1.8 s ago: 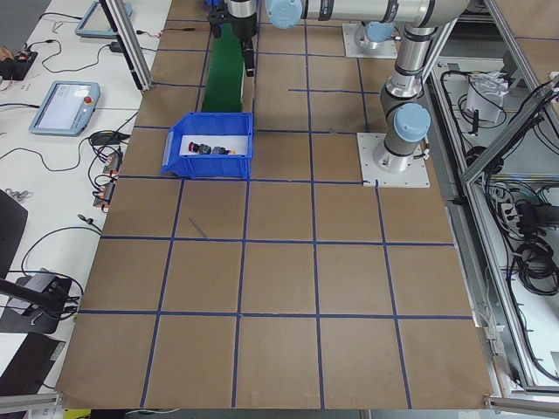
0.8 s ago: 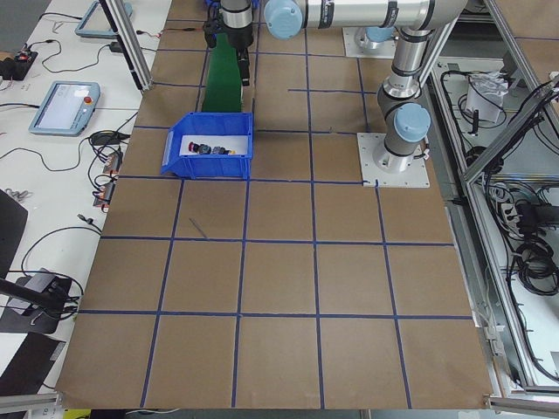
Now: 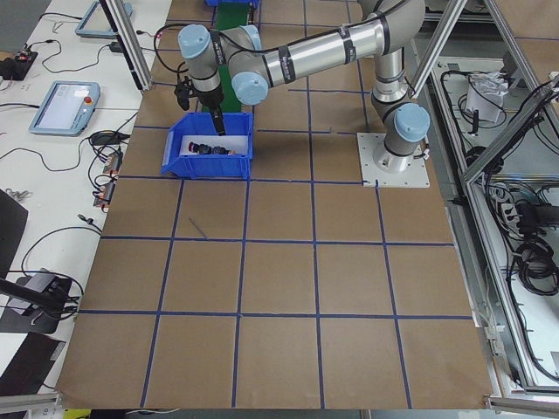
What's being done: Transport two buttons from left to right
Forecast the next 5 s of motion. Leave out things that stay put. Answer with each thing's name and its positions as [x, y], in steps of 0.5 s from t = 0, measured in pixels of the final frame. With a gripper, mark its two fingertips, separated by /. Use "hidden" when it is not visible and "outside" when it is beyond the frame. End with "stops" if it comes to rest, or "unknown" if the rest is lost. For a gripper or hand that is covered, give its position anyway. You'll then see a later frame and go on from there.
red push button: [199, 148] [199, 148] [199, 148] [199, 148] [199, 148] [199, 148] [199, 148] [199, 148] [201, 136] [204, 115] [207, 94]
robot's left gripper: [223, 134]/[219, 114] [206, 140]/[203, 120] [200, 144]/[201, 125] [201, 148]/[203, 129] [207, 150]/[209, 134] [208, 153]/[210, 137] [207, 155]/[209, 139] [207, 156]/[209, 140] [205, 151]/[206, 143] [203, 138]/[204, 130] [214, 103]/[214, 95]

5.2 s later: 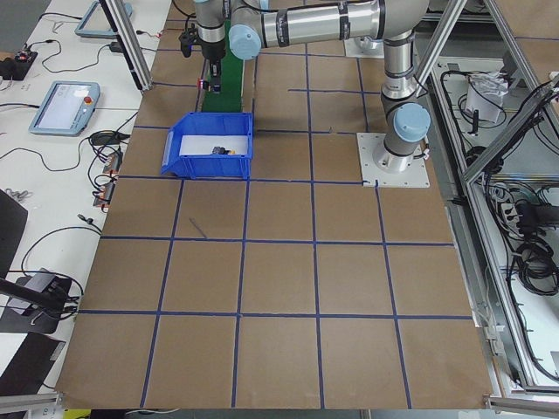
red push button: [209, 85] [210, 82] [214, 86] [218, 91] [219, 88] [219, 86] hidden hidden hidden hidden hidden
robot's left gripper: [218, 89]/[218, 82] [218, 86]/[217, 79] [221, 91]/[220, 84] [224, 94]/[224, 82] [219, 95]/[218, 79] [213, 112]/[212, 94] [209, 140]/[211, 120] [216, 145]/[217, 127] [220, 148]/[221, 131] [219, 151]/[221, 135] [216, 155]/[219, 139]

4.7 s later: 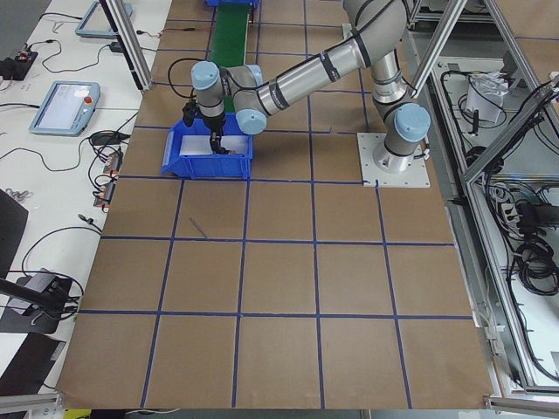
red push button: hidden [221, 72] [221, 71] [222, 69] [222, 67] [222, 65] [222, 64] [223, 62] [223, 60] [223, 58] hidden
yellow push button: [224, 152] [224, 152] [224, 152] [224, 152] [222, 149] [221, 143] [221, 117] [220, 91] [220, 80] [220, 79] [220, 84]
robot's left gripper: [218, 152]/[220, 137] [216, 156]/[219, 140] [217, 156]/[220, 141] [219, 157]/[221, 142] [219, 155]/[220, 146] [215, 149]/[216, 141] [217, 128]/[217, 119] [212, 94]/[212, 86] [216, 80]/[215, 72] [214, 84]/[213, 77] [210, 90]/[209, 83]
robot's right gripper: outside outside outside outside outside outside outside outside outside [254, 14]/[253, 3] [239, 41]/[238, 30]

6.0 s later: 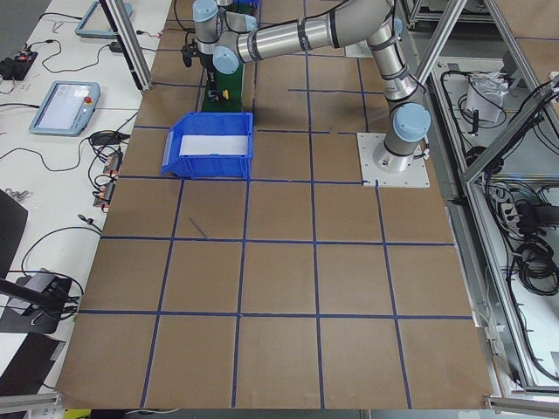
yellow push button: [218, 95] [219, 93] [219, 90] [219, 88] [220, 86] [220, 84] [220, 82] [220, 79] [220, 77] stops
robot's left gripper: [214, 95]/[213, 86] [212, 95]/[210, 79] [211, 90]/[209, 74] [223, 76]/[221, 59] [238, 70]/[235, 54] [247, 77]/[242, 60] [251, 78]/[246, 62] [249, 78]/[248, 62] [248, 71]/[249, 52] [249, 70]/[249, 52] [253, 69]/[254, 50]
robot's right gripper: [225, 50]/[225, 39] [224, 55]/[224, 45] [224, 53]/[224, 47] [228, 29]/[227, 24] outside outside outside outside outside stops

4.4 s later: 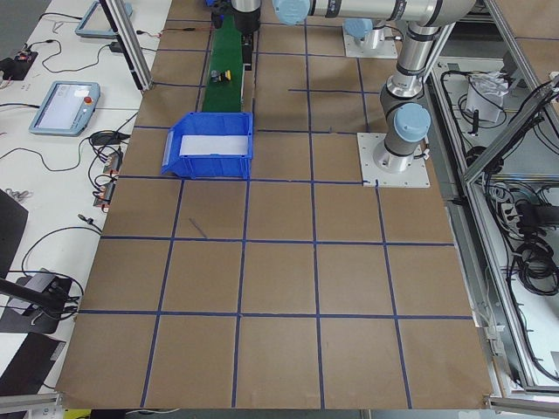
yellow push button: [221, 76] [221, 74] [221, 72] [221, 70] [222, 67] [222, 65] [222, 63] [223, 61] [223, 59] stops
robot's right gripper: outside outside outside outside outside outside [213, 24]/[212, 15] [216, 42]/[215, 34] [218, 49]/[217, 41] [221, 54]/[220, 47] [221, 55]/[221, 48]

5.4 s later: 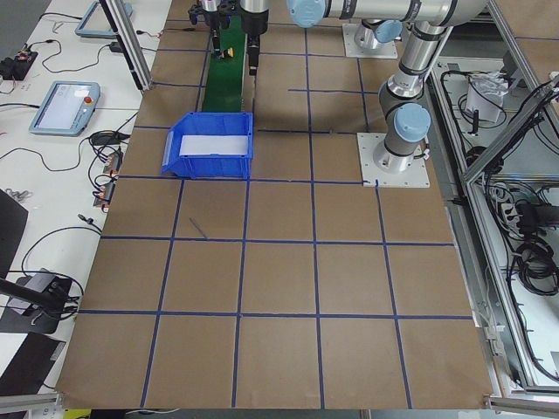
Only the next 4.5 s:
robot's right gripper: [219, 56]/[218, 48] [216, 57]/[216, 50] [216, 49]/[215, 44] [218, 17]/[216, 12] outside outside outside outside outside outside

